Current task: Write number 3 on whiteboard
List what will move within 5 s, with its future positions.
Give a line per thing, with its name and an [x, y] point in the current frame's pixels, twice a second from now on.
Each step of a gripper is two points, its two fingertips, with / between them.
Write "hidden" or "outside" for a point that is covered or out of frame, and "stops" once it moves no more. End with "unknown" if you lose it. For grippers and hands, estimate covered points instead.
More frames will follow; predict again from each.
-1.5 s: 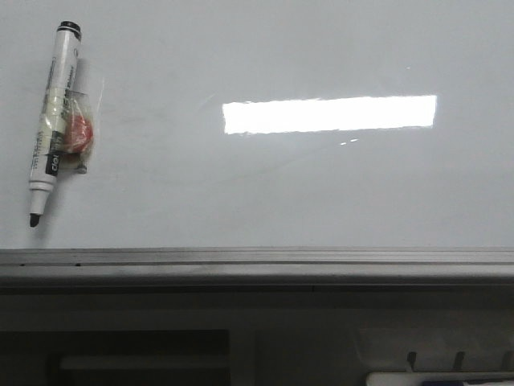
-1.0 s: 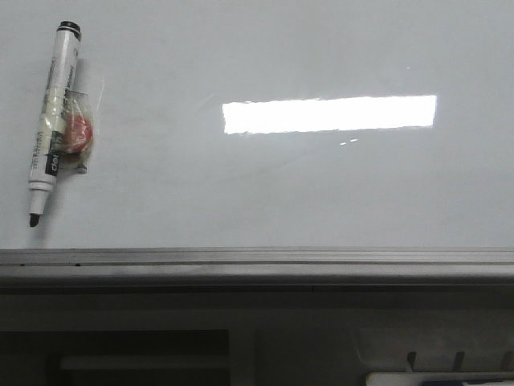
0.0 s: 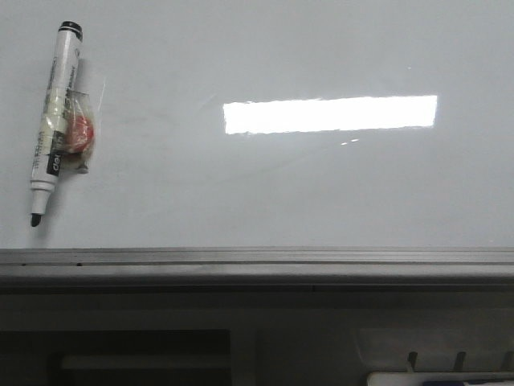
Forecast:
white marker with taped red magnet: [55, 122] [55, 122] [55, 122] [55, 122] [55, 122] [55, 122] [55, 122] [55, 122] [55, 122] [62, 129] [79, 128]
left gripper: outside outside outside outside outside outside outside [1, 87]/[0, 68] [82, 170]/[58, 153] [81, 182]/[55, 167] [73, 210]/[51, 189]

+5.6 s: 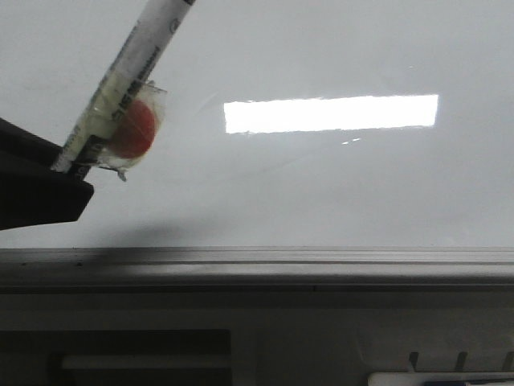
white marker with taped red magnet: [117, 95] [133, 86] [128, 96] [125, 98] [110, 92] [158, 13] [189, 2] [192, 8] [215, 25] [243, 42] [262, 58]
left gripper: [85, 201]/[64, 165] [103, 185]/[82, 143] [104, 187]/[84, 143] [105, 187]/[84, 142] [106, 200]/[66, 129] [31, 55]/[14, 39] [27, 48]/[10, 32] stops
right gripper: outside [369, 125]/[400, 76] [130, 77]/[165, 60] [107, 84]/[149, 64] [114, 60]/[153, 47] outside outside outside outside outside [272, 23]/[296, 24]

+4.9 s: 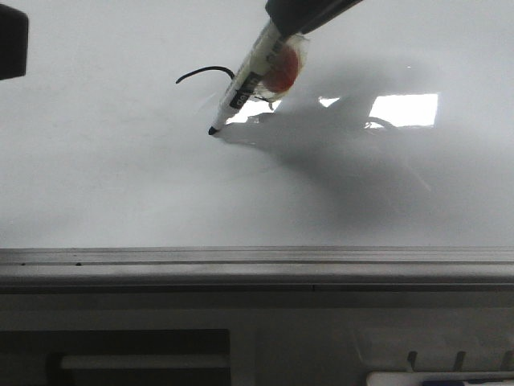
white marker with taped red magnet: [265, 56] [252, 64] [238, 72] [197, 77] [144, 77] [126, 88] [90, 125] [86, 142] [92, 143] [96, 143] [96, 143]
left gripper: [26, 48]/[10, 32] [28, 54]/[7, 26] [31, 61]/[3, 20] [78, 105]/[44, 47] [150, 160]/[110, 99] [143, 160]/[102, 111] [115, 184]/[71, 118] [114, 193]/[83, 124] [94, 146]/[65, 112] [66, 88]/[34, 96] outside
right gripper: [275, 22]/[299, 23] [261, 29]/[286, 29] [247, 37]/[274, 35] [205, 36]/[236, 33] [152, 25]/[187, 23] [147, 23]/[183, 19] outside outside outside outside outside

